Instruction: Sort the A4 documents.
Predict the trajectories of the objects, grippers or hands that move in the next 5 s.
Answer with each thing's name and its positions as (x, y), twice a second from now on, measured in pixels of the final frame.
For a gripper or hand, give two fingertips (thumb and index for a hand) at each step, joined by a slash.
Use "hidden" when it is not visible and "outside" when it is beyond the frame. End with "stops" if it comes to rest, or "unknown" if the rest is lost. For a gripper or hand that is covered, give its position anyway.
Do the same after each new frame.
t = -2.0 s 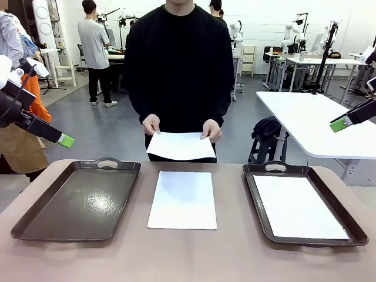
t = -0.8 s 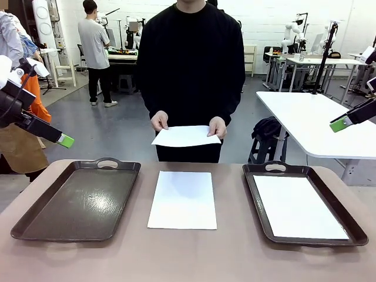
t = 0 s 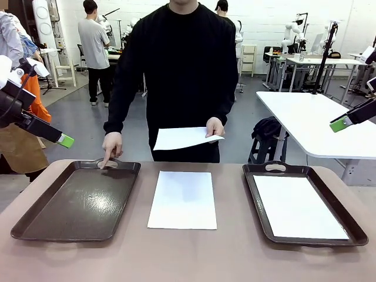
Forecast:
hand on the left: (117, 155)/(102, 169) (116, 155)/(99, 169) (120, 153)/(102, 165) (120, 152)/(102, 163) stops
hand on the right: (206, 137)/(212, 140) (207, 138)/(214, 139) (213, 136)/(220, 137) (213, 137)/(222, 137) (212, 136)/(221, 137) stops
robot's left gripper: (70, 143)/(53, 134) (70, 143)/(53, 134) (70, 143)/(53, 134) (70, 143)/(54, 134) (89, 143)/(72, 143) (127, 134)/(111, 145) (148, 127)/(137, 144) (164, 131)/(156, 151) (170, 134)/(164, 155) (170, 125)/(167, 145) (177, 125)/(177, 136)

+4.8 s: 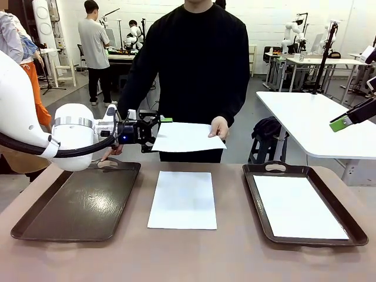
white A4 sheet: (188, 137) (190, 137) (193, 140) (191, 144) (188, 147) (187, 147) (183, 150) (170, 166) (144, 179) (119, 189) (100, 192)
hand on the right: (209, 136)/(217, 137) (210, 136)/(219, 137) (215, 137)/(222, 140) (219, 138)/(225, 141) (222, 148)/(227, 151) (224, 158)/(227, 160) stops
robot's left gripper: (174, 123)/(174, 138) (179, 131)/(179, 134) (182, 134)/(182, 134) (182, 135)/(182, 135) (182, 136)/(182, 136) (182, 136)/(182, 136) (181, 135)/(181, 135) (167, 141)/(167, 142) (142, 172)/(142, 172) (114, 187)/(114, 187) (90, 184)/(90, 184)

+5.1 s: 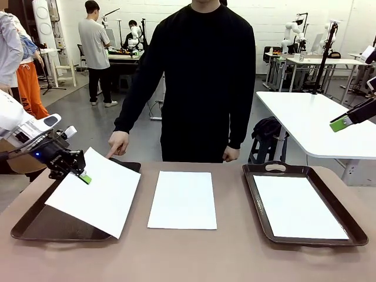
white A4 sheet: (98, 189) (92, 193) (90, 191) (90, 192) (92, 193) (90, 197) stops
hand on the left: (122, 152)/(105, 160) (122, 152)/(105, 160) (122, 151)/(105, 160) (122, 151)/(105, 159) (122, 150)/(105, 159) (121, 150)/(105, 158) (145, 147)/(139, 150) (154, 155)/(150, 156) (159, 158)/(154, 159) stops
robot's left gripper: (88, 183)/(87, 183) (81, 189)/(81, 189) (78, 186)/(77, 186) (80, 187)/(80, 187) (85, 183)/(75, 187) (82, 181)/(65, 187) (80, 175)/(58, 182) (79, 173)/(56, 181) (80, 174)/(58, 182) (80, 174)/(58, 182) (87, 168)/(65, 174)

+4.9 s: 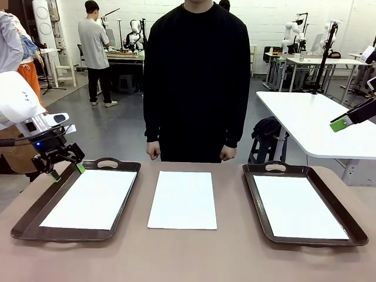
hand on the left: (159, 155)/(154, 159) (159, 155)/(154, 159) (159, 155)/(154, 159) (159, 155)/(154, 159) (159, 155)/(154, 159) (159, 155)/(154, 159) (158, 155)/(154, 159) (158, 154)/(154, 157) (156, 147)/(153, 151) (160, 160)/(155, 166) (167, 169)/(160, 173)
hand on the right: (220, 158)/(224, 160) (220, 158)/(224, 160) (221, 158)/(224, 160) (221, 158)/(224, 160) (221, 158)/(224, 160) (221, 157)/(224, 160) (221, 157)/(224, 160) (220, 156)/(224, 158) (218, 149)/(222, 151) (212, 160)/(217, 166) (207, 170)/(213, 178)
robot's left gripper: (82, 173)/(59, 180) (115, 115)/(95, 115) (116, 78)/(100, 73) (72, 91)/(67, 88) (69, 88)/(64, 83) (76, 97)/(70, 93) stops

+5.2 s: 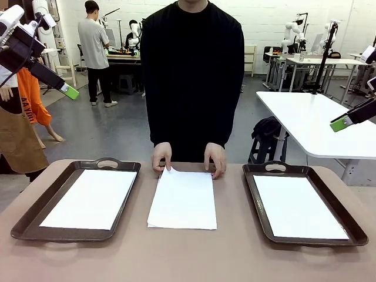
white A4 sheet: (184, 199) (181, 171) (178, 147) (178, 143) (180, 142) (181, 141) (184, 141) (185, 138) (189, 135) stops
hand on the left: (169, 169)/(162, 170) (164, 152)/(162, 153) (160, 138)/(163, 139) (162, 135)/(166, 136) (164, 134)/(168, 135) (145, 142)/(141, 147) (111, 154)/(95, 167) (108, 152)/(91, 166) (116, 148)/(98, 162) stops
hand on the right: (207, 170)/(213, 178) (203, 154)/(209, 158) (199, 141)/(206, 143) (200, 140)/(206, 142) (203, 139)/(210, 141) (204, 138)/(210, 141) (204, 137)/(211, 138) (206, 134)/(213, 136) (210, 132)/(218, 134) stops
robot's left gripper: (76, 96)/(70, 92) (76, 96)/(70, 92) (76, 96)/(70, 92) (76, 96)/(70, 92) (76, 96)/(70, 92) (76, 96)/(70, 92) (76, 96)/(70, 92) (76, 96)/(70, 92) (76, 96)/(70, 92) (77, 96)/(71, 92) (101, 96)/(97, 103)

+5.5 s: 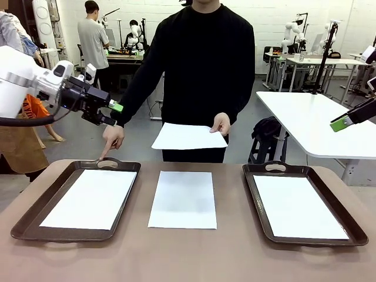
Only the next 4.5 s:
white A4 sheet: (189, 136) (187, 135) (186, 135) (184, 136) (183, 136) (182, 135) (182, 134) (181, 134) (181, 139) (173, 144)
hand on the right: (210, 132)/(219, 133) (208, 131)/(217, 132) (208, 131)/(216, 132) (207, 131)/(216, 132) (206, 130)/(215, 132) (205, 130)/(214, 132) (204, 129)/(213, 131) (203, 129)/(213, 130) (207, 133)/(212, 136) (213, 143)/(217, 146)
robot's left gripper: (124, 111)/(118, 124) (144, 112)/(140, 130) (155, 118)/(151, 139) (161, 124)/(157, 145) (165, 121)/(162, 143) (168, 126)/(167, 139) (168, 130)/(168, 133) stops

